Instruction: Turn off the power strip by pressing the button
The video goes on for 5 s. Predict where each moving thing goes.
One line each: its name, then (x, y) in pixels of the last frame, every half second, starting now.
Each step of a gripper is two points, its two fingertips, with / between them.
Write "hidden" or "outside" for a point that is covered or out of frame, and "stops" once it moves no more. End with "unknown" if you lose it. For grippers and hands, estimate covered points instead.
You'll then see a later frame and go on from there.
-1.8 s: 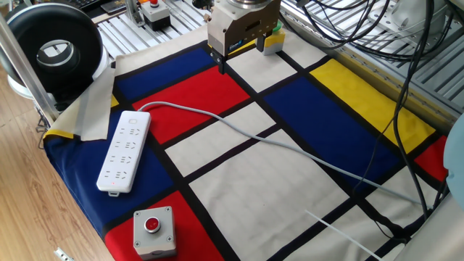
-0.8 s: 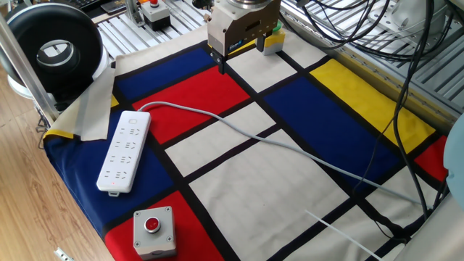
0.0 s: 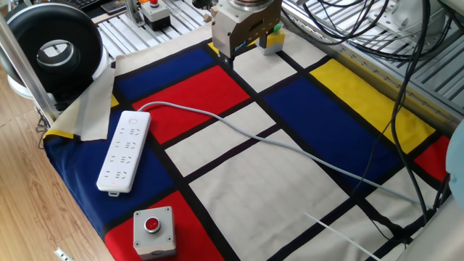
robot gripper: (231, 70)/(263, 48) (236, 69)/(261, 49) (238, 66)/(248, 58) (237, 65)/(242, 61) (237, 66)/(241, 62) (235, 68)/(240, 64) (233, 69)/(237, 66) (232, 70)/(237, 66) (232, 70)/(236, 66) (228, 70)/(232, 66) (217, 71)/(221, 68)

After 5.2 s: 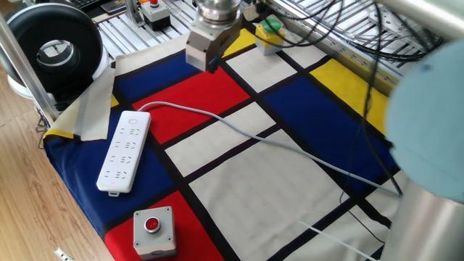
robot gripper: (212, 73)/(215, 69) (188, 75)/(192, 72) (173, 80)/(176, 76) (149, 95)/(151, 91) (142, 105)/(144, 102) (138, 119)/(138, 115) (137, 119)/(138, 116) (141, 117)/(141, 114) (140, 116)/(141, 112) (133, 118)/(133, 115) (130, 120)/(131, 116)

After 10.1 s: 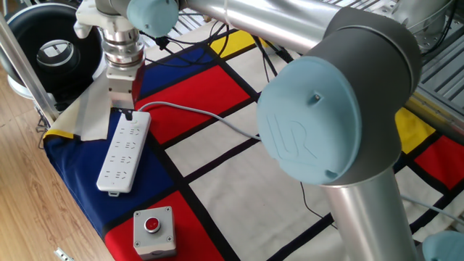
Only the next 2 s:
robot gripper: (129, 120)/(130, 116) (132, 117)/(135, 112) (139, 114)/(146, 106) (156, 111)/(174, 95) (170, 109)/(196, 87)

